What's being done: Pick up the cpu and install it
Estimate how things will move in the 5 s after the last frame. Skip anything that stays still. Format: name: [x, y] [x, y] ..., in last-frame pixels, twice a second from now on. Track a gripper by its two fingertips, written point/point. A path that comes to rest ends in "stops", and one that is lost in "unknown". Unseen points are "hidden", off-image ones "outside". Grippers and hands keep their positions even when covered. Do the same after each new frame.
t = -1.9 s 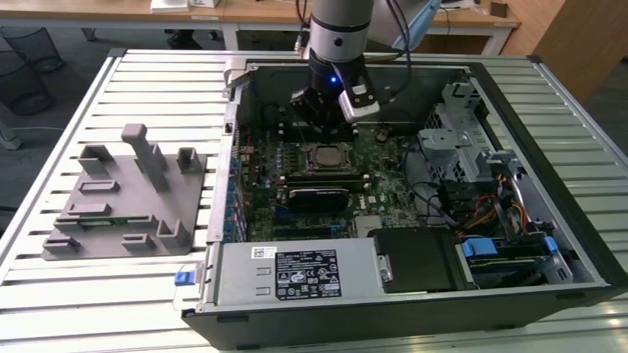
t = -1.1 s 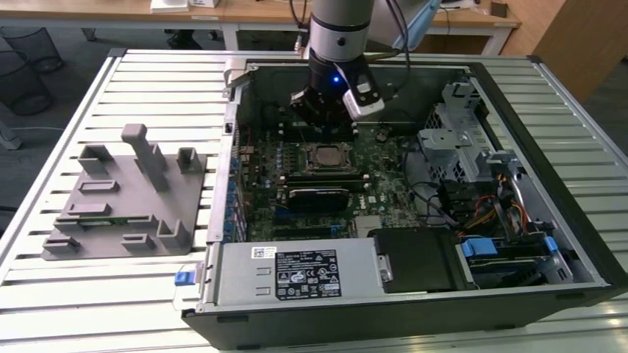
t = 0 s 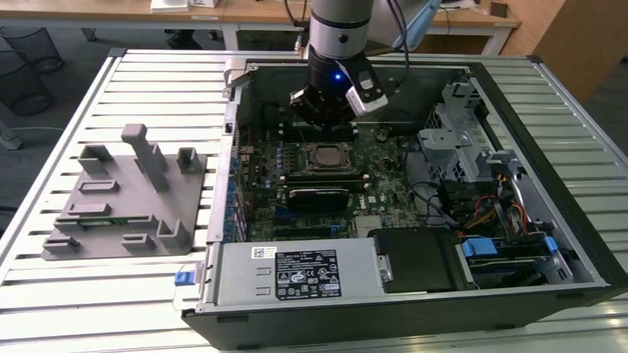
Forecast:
gripper: [324, 143]/[323, 143] [318, 142]/[317, 142] [312, 142]/[312, 142] [308, 142]/[307, 142] [302, 142]/[302, 142] [297, 142]/[297, 142] [295, 141]/[294, 141] stops

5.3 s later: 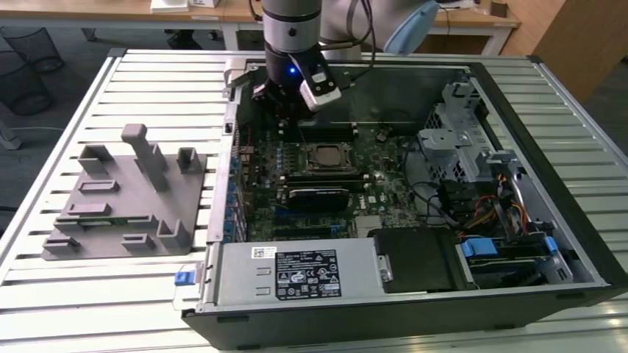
thin metal CPU socket lever: [299, 132] [300, 132] [300, 132] [301, 132] [301, 132] [300, 132] [300, 132] [300, 132] [301, 131] [306, 130] [315, 132]
gripper: [292, 137]/[292, 137] [293, 136]/[292, 136] [294, 136]/[294, 136] [296, 136]/[296, 136] [296, 136]/[295, 136] [292, 137]/[292, 137] [292, 136]/[292, 136] [292, 134]/[292, 134] [295, 134]/[295, 134] [299, 133]/[299, 133] [306, 133]/[306, 133]

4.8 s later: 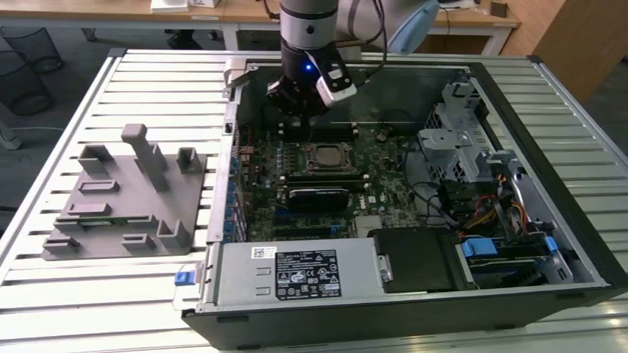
thin metal CPU socket lever: [309, 129] [324, 136] stops
gripper: [304, 133]/[304, 133] [309, 133]/[309, 133] [313, 133]/[313, 133] [313, 132]/[313, 132] [316, 133]/[316, 133] [317, 134]/[316, 134] [321, 134]/[321, 134] [325, 133]/[325, 133] stops

